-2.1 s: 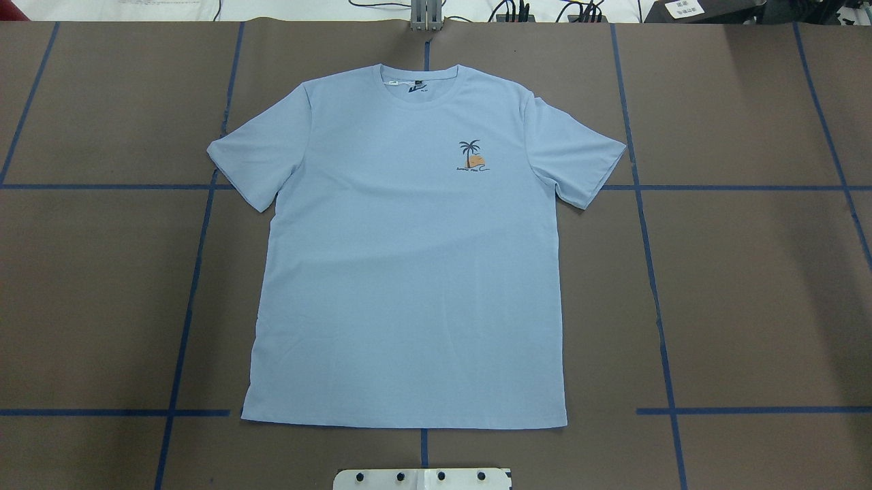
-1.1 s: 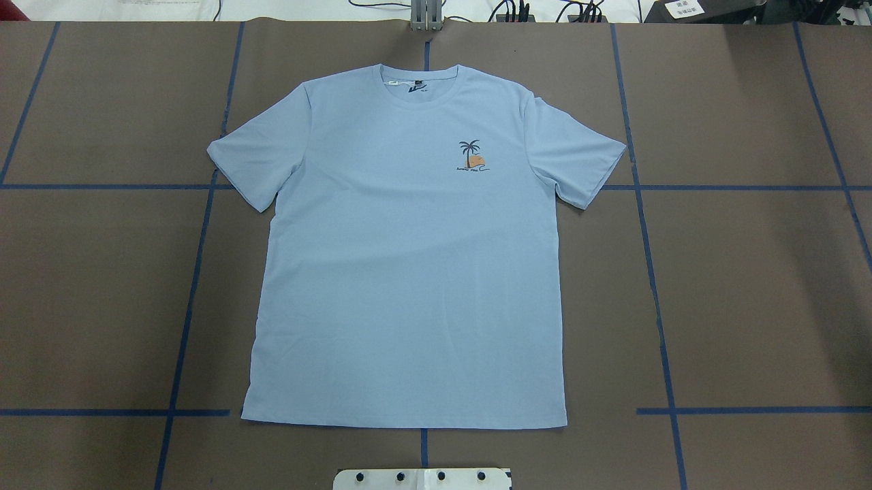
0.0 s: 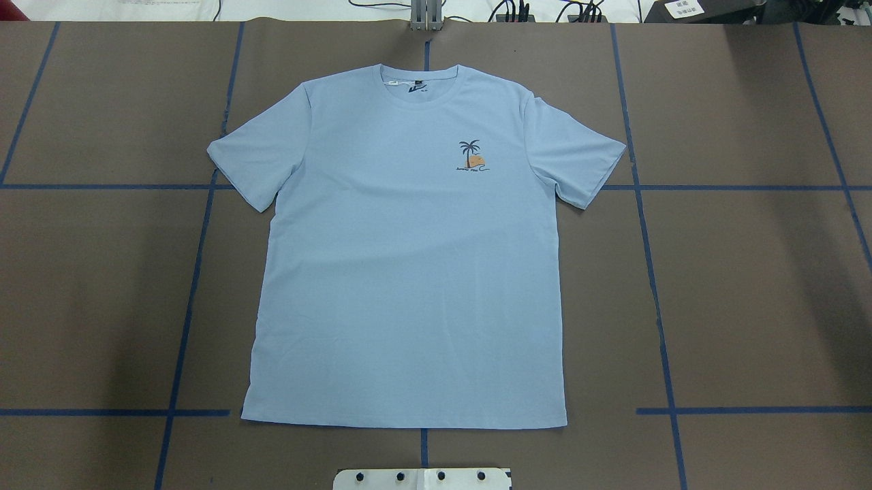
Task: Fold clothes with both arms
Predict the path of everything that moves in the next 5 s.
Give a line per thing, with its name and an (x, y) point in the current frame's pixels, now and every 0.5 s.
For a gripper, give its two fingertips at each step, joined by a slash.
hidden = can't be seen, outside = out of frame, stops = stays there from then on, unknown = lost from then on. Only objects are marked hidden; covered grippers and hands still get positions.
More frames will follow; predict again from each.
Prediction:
robot's right gripper: (831, 96)/outside (677, 93)/(720, 100) (617, 115)/(648, 119) (608, 133)/(628, 134) (606, 142)/(623, 143) (607, 140)/(614, 141) (584, 117)/(584, 117) (507, 119)/(508, 119) (484, 116)/(484, 116) (461, 102)/(480, 111) (469, 75)/(518, 87)

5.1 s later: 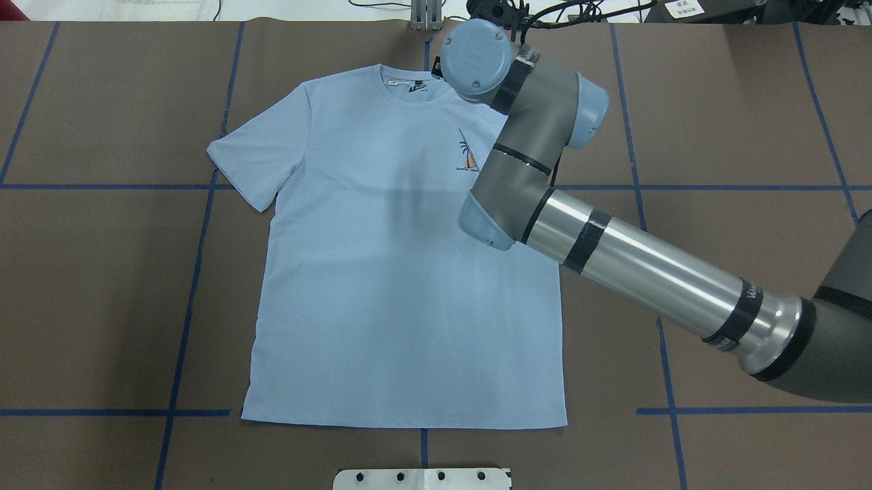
robot's left gripper: outside outside (18, 75)/(66, 75) (131, 106)/(175, 100) (173, 136)/(209, 127) (193, 146)/(214, 140) (204, 146)/(225, 140) (208, 147)/(224, 143) (219, 144)/(221, 144) (272, 143)/(273, 143) (323, 154)/(324, 154)
robot's right gripper: (481, 71)/(531, 81) (626, 35)/(680, 31) (794, 19)/(847, 11) (871, 56)/outside outside stops

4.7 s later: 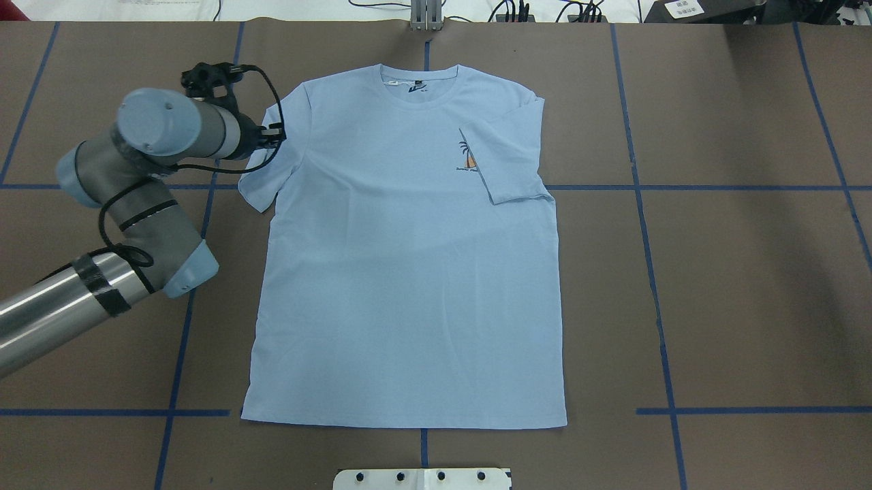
robot's left gripper: (297, 147)/(298, 147) (330, 152)/(331, 152) (348, 145)/(349, 145) (331, 154)/(357, 152) (282, 172)/(332, 171) (238, 195)/(289, 193) (207, 244)/(258, 238) (235, 326)/(275, 313) (235, 394)/(275, 382) (233, 411)/(270, 402) (241, 413)/(268, 406)
robot's right gripper: outside outside outside (868, 84)/outside (784, 110)/(831, 113) (672, 189)/(721, 204) (611, 277)/(663, 297) (571, 338)/(624, 363) (551, 369)/(603, 392) stops

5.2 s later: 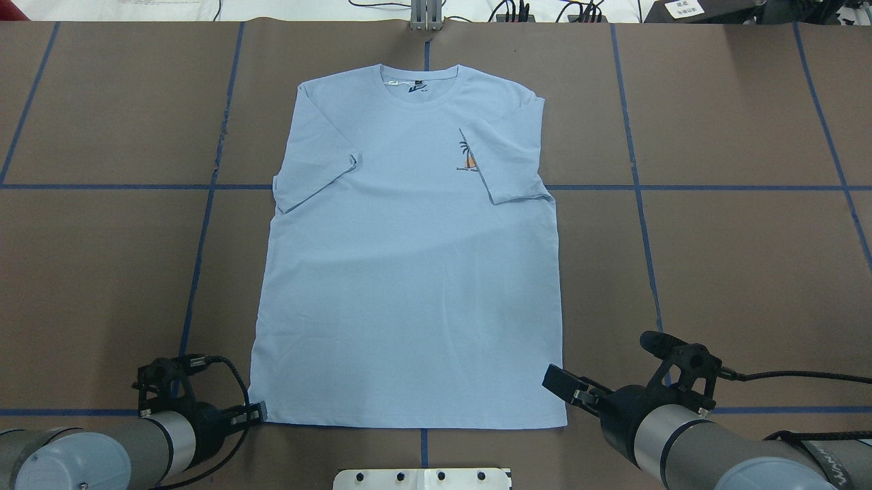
robot's left gripper: (243, 412)/(266, 407) (248, 411)/(261, 407) (248, 412)/(260, 409) (254, 413)/(254, 413) (260, 412)/(260, 412) stops
robot's right gripper: (550, 372)/(602, 394) (550, 370)/(602, 391) (549, 372)/(600, 393) (541, 377)/(589, 397) (529, 383)/(573, 403) (545, 388)/(579, 403) (544, 404)/(577, 418) (551, 414)/(573, 423) (553, 421)/(571, 428) (557, 421)/(571, 427) (563, 424)/(564, 425)

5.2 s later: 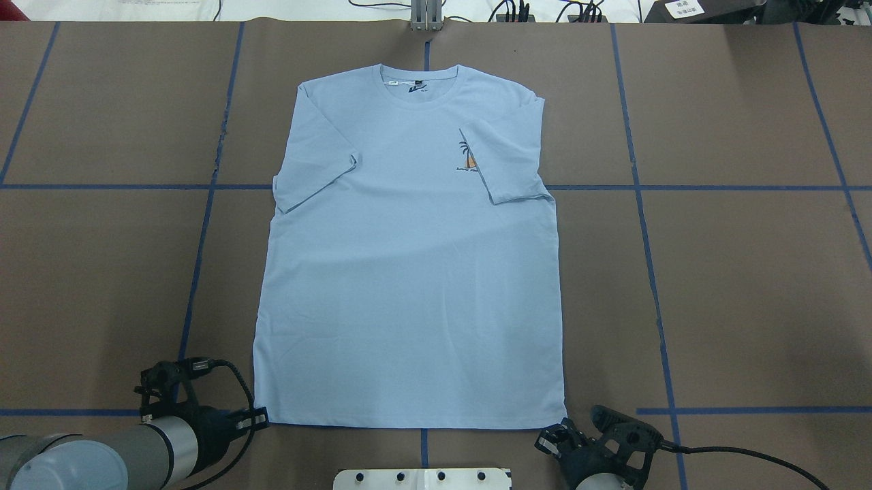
light blue t-shirt: (413, 256) (419, 266) (412, 308) (407, 296) (407, 264) (409, 234) (405, 229) (404, 220) (406, 217) (402, 207) (403, 206)
robot's left gripper: (262, 412)/(263, 412) (266, 413)/(267, 413) (225, 449)/(226, 449) (207, 386)/(208, 386) (247, 250)/(248, 250) (259, 169)/(260, 169) (281, 149)/(282, 149) (282, 148)/(283, 148) (277, 139)/(278, 139) (269, 128)/(270, 128) (250, 126)/(282, 128)
robot's right gripper: (564, 423)/(564, 423) (575, 404)/(575, 404) (616, 413)/(616, 413) (613, 357)/(613, 357) (563, 251)/(563, 251) (549, 178)/(549, 178) (529, 153)/(529, 153) (539, 141)/(539, 141) (549, 136)/(549, 136) (551, 140)/(551, 140) (531, 136)/(558, 141)

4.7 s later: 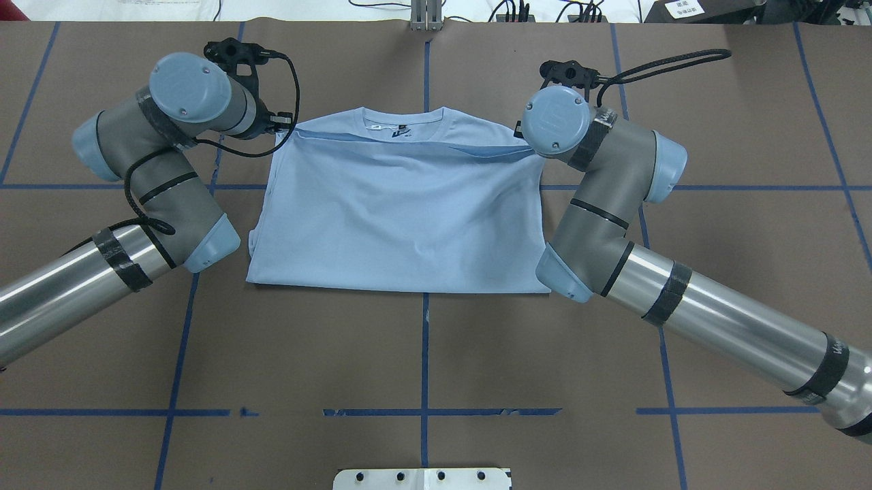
light blue t-shirt: (402, 206) (403, 206) (403, 206) (403, 206) (403, 206) (403, 206) (403, 206) (400, 204) (372, 198) (347, 183) (322, 168)
robot's left gripper: (266, 128)/(272, 128) (239, 129)/(280, 132) (208, 196)/(258, 200) (220, 254)/(262, 254) (231, 265)/(256, 265) (241, 276)/(262, 276) (250, 280)/(261, 280) (248, 273)/(248, 273) (200, 209)/(200, 209) (190, 124)/(191, 124) (170, 86)/(171, 87)
robot's right gripper: (549, 141)/(552, 142) (526, 134)/(561, 138) (535, 137)/(586, 140) (542, 138)/(594, 141) (544, 140)/(595, 142) stops

